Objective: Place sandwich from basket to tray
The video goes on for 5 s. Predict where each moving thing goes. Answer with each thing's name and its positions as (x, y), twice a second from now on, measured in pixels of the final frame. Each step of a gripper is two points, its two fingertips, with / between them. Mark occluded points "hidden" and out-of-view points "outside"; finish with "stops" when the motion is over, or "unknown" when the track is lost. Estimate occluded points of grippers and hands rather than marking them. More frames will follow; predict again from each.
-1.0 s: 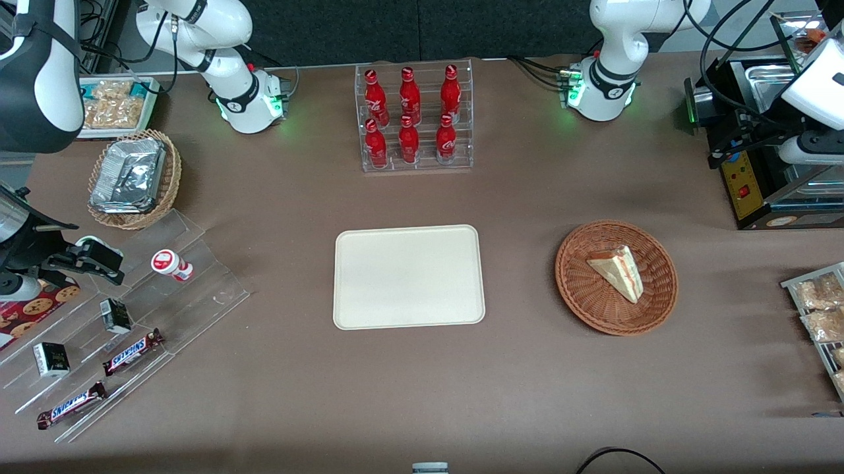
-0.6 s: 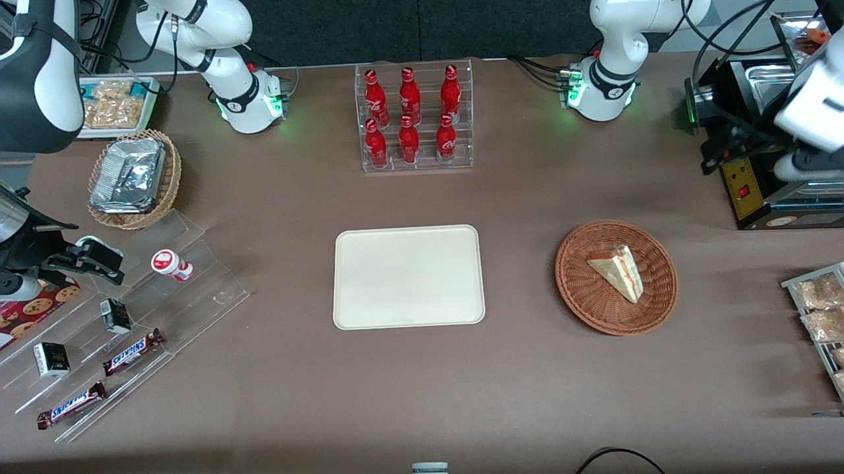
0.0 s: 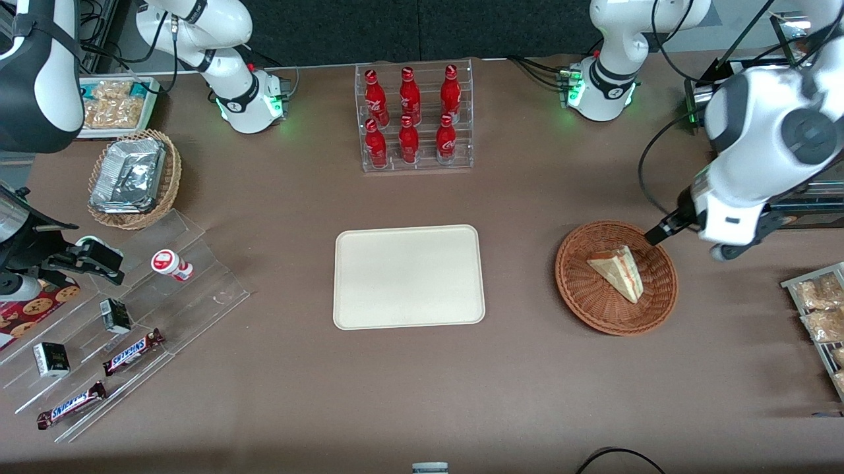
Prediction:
triangular sandwich: (618, 273) (618, 273) (619, 273) (612, 270) (591, 259) (519, 262) (452, 267) (421, 272) (417, 274) stops
gripper: (649, 240)/(682, 216) (626, 270)/(647, 243) (613, 280)/(631, 254) (616, 275)/(624, 264) (602, 261)/(609, 256) (516, 247)/(524, 245) (439, 253)/(445, 252) (419, 265)/(425, 264) (416, 272)/(423, 271) (407, 281)/(437, 278) (465, 285)/(508, 279)

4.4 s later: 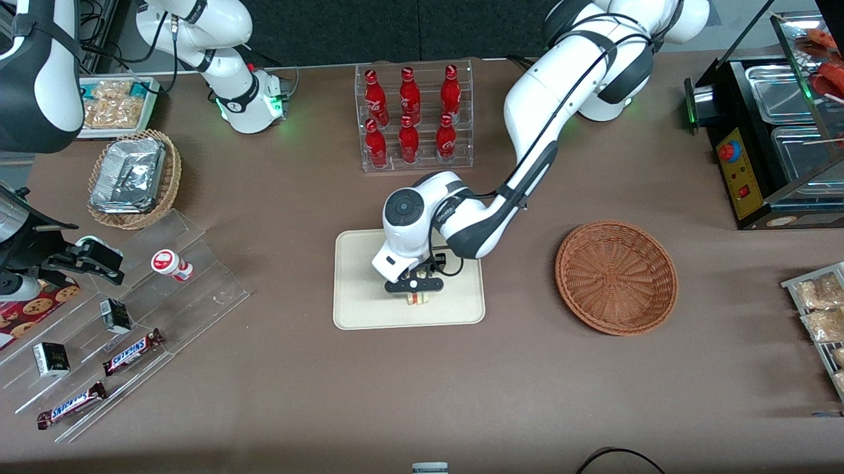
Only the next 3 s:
gripper: (407, 276)/(431, 275) (441, 287)/(482, 281) (540, 275)/(583, 271) (632, 234)/(676, 231) (688, 175)/(741, 170) (702, 165)/(758, 161) (704, 168)/(759, 164)

